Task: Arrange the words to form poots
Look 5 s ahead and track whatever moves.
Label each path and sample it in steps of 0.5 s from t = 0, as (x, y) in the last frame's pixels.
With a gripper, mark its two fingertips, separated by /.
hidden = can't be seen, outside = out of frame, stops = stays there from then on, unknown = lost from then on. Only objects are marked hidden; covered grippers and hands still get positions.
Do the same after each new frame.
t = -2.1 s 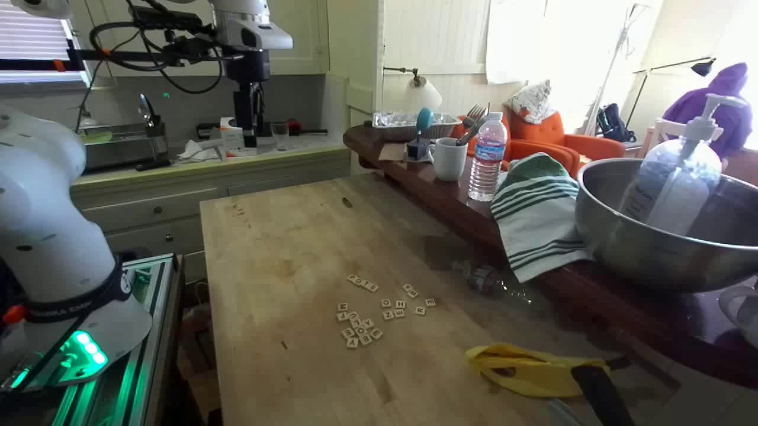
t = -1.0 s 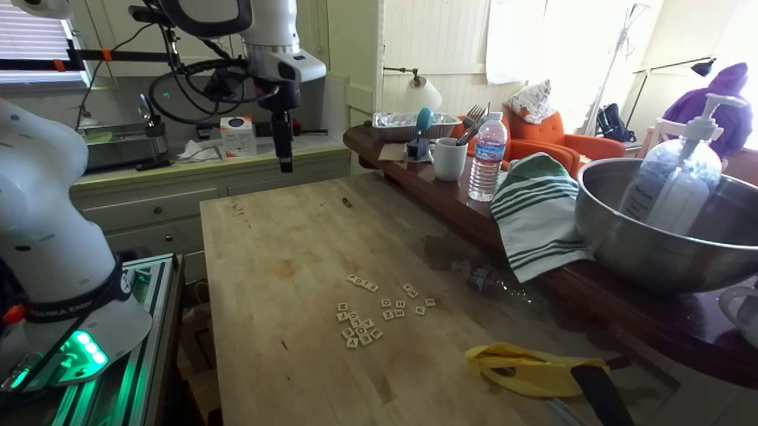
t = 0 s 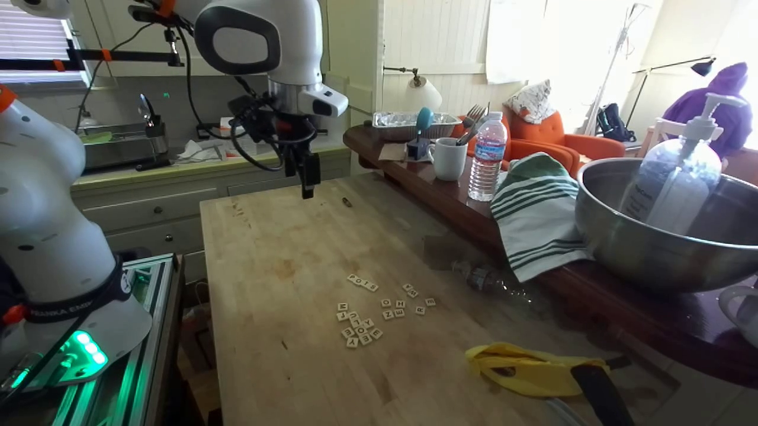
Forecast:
gripper: (308, 198)/(292, 178) (330, 212)/(304, 203) (354, 235)/(325, 226) (356, 242)/(329, 231) (368, 253)/(340, 241) (374, 268)/(360, 261) (368, 276)/(368, 276) (368, 281)/(368, 280) (370, 284)/(370, 284) (376, 287)/(375, 287) (387, 279)/(387, 279)

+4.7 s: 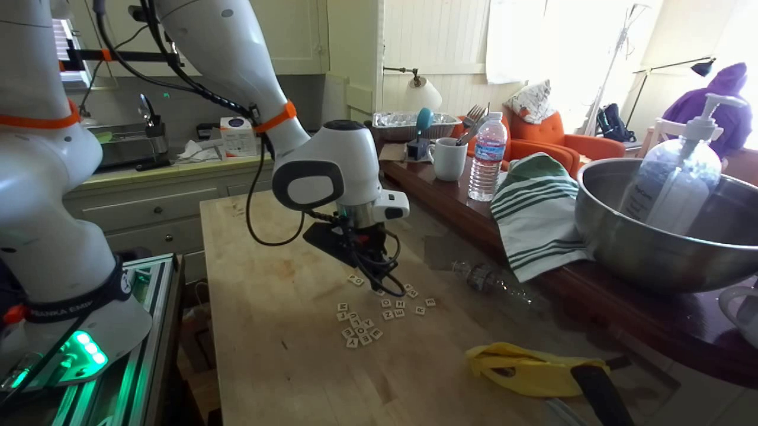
gripper: (377, 287)/(377, 287) (390, 278)/(389, 277) (393, 290)/(393, 290) (391, 299)/(391, 299) (390, 302)/(390, 301) (387, 301)/(386, 301) (376, 300)/(376, 300) (372, 299)/(372, 299) (366, 297)/(365, 296) stops

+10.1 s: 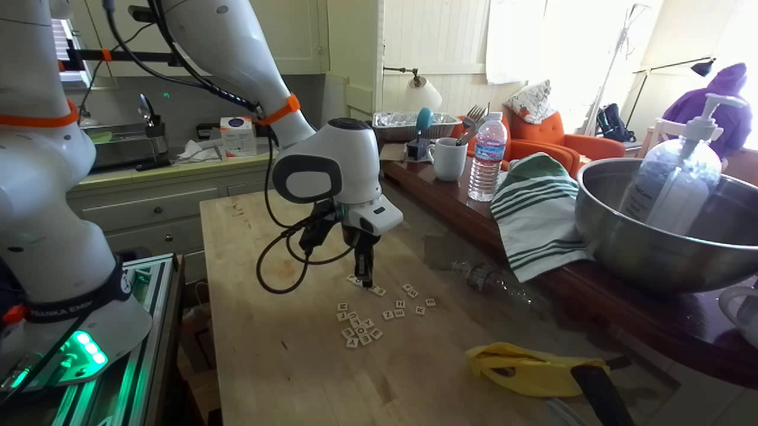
gripper: (368, 285)/(368, 285) (372, 281)/(372, 280) (379, 276)/(379, 275) (386, 281)/(386, 280) (392, 290)/(392, 290) (393, 292)/(392, 292) (392, 292)/(392, 292) (390, 292)/(390, 292) (390, 292)/(389, 292) (393, 284)/(393, 284) (386, 276)/(374, 268)

